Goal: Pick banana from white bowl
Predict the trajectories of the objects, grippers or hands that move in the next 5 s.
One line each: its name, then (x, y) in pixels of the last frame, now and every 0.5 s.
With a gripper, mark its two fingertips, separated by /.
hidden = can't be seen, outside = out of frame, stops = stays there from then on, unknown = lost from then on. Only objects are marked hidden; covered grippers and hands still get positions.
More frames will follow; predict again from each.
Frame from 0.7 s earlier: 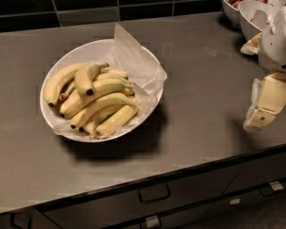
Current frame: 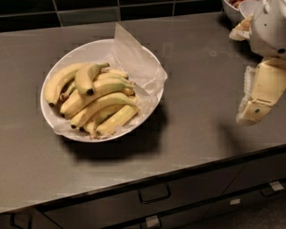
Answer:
robot gripper: (242, 123)/(231, 36) (224, 116)/(213, 28) (207, 110)/(195, 20) (178, 102)/(177, 21) (147, 99)/(155, 19) (116, 96)/(132, 18) (109, 98)/(126, 20) (86, 104)/(112, 30) (72, 109)/(107, 38) (65, 113)/(108, 46) (63, 114)/(112, 51)

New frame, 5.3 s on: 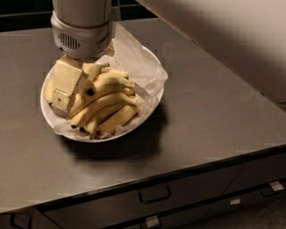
yellow banana: (88, 77) (88, 77) (88, 77) (88, 77) (88, 78) (87, 78) (86, 76) (85, 74) (92, 78) (106, 81) (104, 81)
robot gripper: (60, 114)/(111, 54) (59, 113)/(111, 55) (59, 113)/(111, 59) (68, 114)/(109, 69) (72, 113)/(107, 75) (75, 109)/(104, 77) (81, 102)/(102, 76) (87, 95)/(100, 75) (98, 98)/(107, 80) (111, 102)/(120, 84) (110, 102)/(118, 83)

